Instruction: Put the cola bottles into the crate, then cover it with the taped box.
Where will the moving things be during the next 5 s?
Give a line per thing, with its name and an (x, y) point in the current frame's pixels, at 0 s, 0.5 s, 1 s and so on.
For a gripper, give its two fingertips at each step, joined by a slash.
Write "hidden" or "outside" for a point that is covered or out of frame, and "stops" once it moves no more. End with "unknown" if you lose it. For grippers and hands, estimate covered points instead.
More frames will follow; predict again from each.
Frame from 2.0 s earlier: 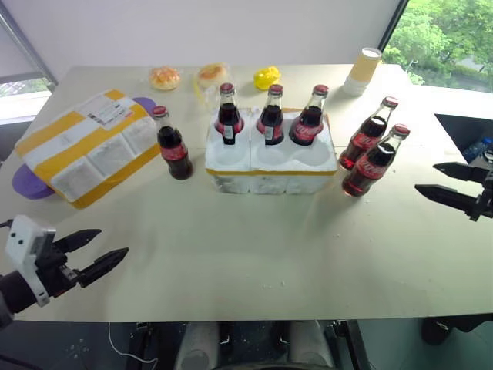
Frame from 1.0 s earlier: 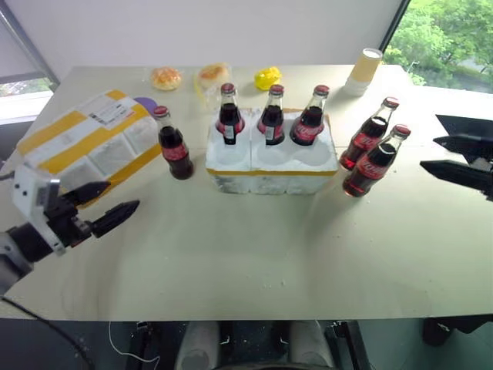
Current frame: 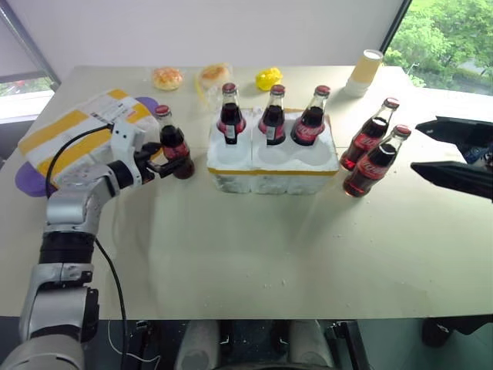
glass cola bottle: (173, 146) (174, 145) (173, 119) (228, 105) (232, 120) (230, 137) (230, 142) stops
glass cola bottle: (374, 164) (374, 164) (374, 164) (374, 164) (374, 164) (374, 164) (374, 164) (374, 164) (374, 164) (374, 163) (341, 149)
left gripper: (164, 144)/(187, 159) (173, 143)/(194, 155) (177, 123)/(196, 136) (234, 112)/(248, 131) (239, 123)/(252, 143) (240, 132)/(252, 152) (210, 123)/(224, 150) (207, 162)/(219, 198) (219, 165)/(231, 202) (222, 160)/(234, 197) (219, 156)/(233, 192)
right gripper: (414, 127)/(410, 165) (407, 131)/(403, 170) (402, 133)/(398, 171) (395, 140)/(388, 179) (391, 146)/(383, 184) (389, 144)/(379, 180) (394, 152)/(369, 175) (409, 173)/(377, 180) (390, 167)/(360, 171) (379, 156)/(356, 163) (344, 144)/(322, 153)

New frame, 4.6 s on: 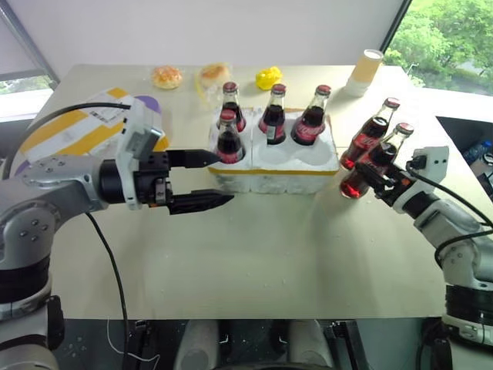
glass cola bottle: (374, 163) (333, 146) (292, 128) (275, 137) (276, 143) (272, 143) stops
glass cola bottle: (367, 136) (367, 136) (367, 136) (363, 135) (367, 136) (367, 136) (366, 136) (364, 130) (367, 109) (341, 124) (316, 139)
left gripper: (222, 158)/(234, 196) (218, 155)/(232, 192) (215, 152)/(231, 187) (215, 148)/(233, 184) (225, 143)/(240, 179) (233, 140)/(246, 177) (230, 140)/(244, 177) stops
right gripper: (379, 156)/(356, 163) (335, 141)/(314, 151) (291, 126)/(272, 138) (288, 129)/(265, 143) (351, 116)/(318, 126) (404, 142)/(370, 143) (387, 139)/(357, 139) (371, 123)/(347, 126) (368, 102)/(346, 108) (341, 114)/(319, 125) (315, 126)/(292, 142)

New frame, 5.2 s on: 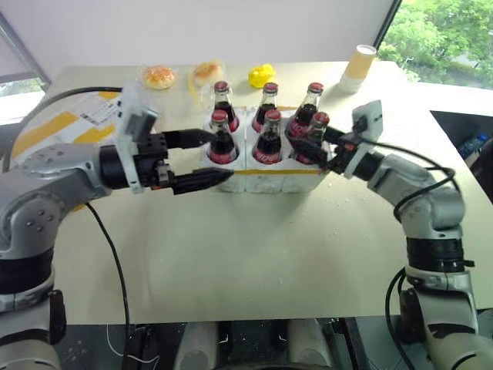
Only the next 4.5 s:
white foam box with yellow tape: (83, 147) (83, 147) (81, 148) (79, 148) (77, 141) (133, 107) (228, 57) (276, 63) (278, 93) (280, 108)
left gripper: (219, 136)/(234, 173) (82, 188)/(106, 207) (10, 211)/(32, 224) (25, 187)/(37, 203) (30, 171)/(38, 184) (74, 130)/(79, 143) (147, 68)/(150, 83) (189, 63)/(192, 78) (201, 81)/(202, 95) (190, 86)/(196, 116)
right gripper: (312, 126)/(287, 137) (342, 77)/(331, 100) (357, 61)/(358, 96) (360, 84)/(364, 125) (368, 88)/(368, 131) (374, 94)/(371, 134) (379, 104)/(373, 142) (381, 107)/(373, 145) (380, 106)/(372, 143) (381, 105)/(371, 141)

